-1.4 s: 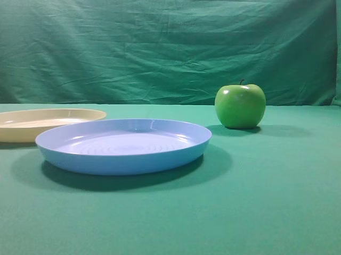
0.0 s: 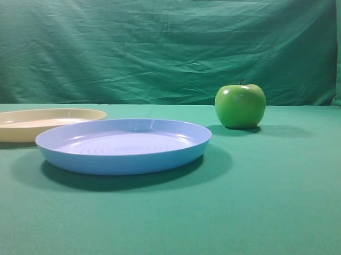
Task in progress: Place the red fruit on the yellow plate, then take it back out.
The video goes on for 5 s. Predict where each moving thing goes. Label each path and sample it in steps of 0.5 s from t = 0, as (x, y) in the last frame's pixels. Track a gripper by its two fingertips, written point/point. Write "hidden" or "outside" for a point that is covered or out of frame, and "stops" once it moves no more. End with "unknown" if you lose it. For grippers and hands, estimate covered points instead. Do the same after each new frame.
red fruit: hidden hidden hidden hidden hidden hidden (339, 110) (218, 25) (104, 27) (51, 88) (43, 111)
black robot gripper: outside outside outside outside outside (339, 139)/(340, 133) (336, 119)/(340, 114) (204, 30)/(226, 26) (92, 32)/(115, 27) (38, 93)/(65, 88) (15, 112)/(73, 104)

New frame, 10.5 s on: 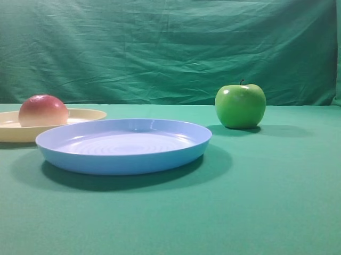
black robot gripper: outside outside outside outside outside (82, 53)/(101, 57) (55, 76)/(89, 74) (14, 112)/(70, 100) outside outside outside

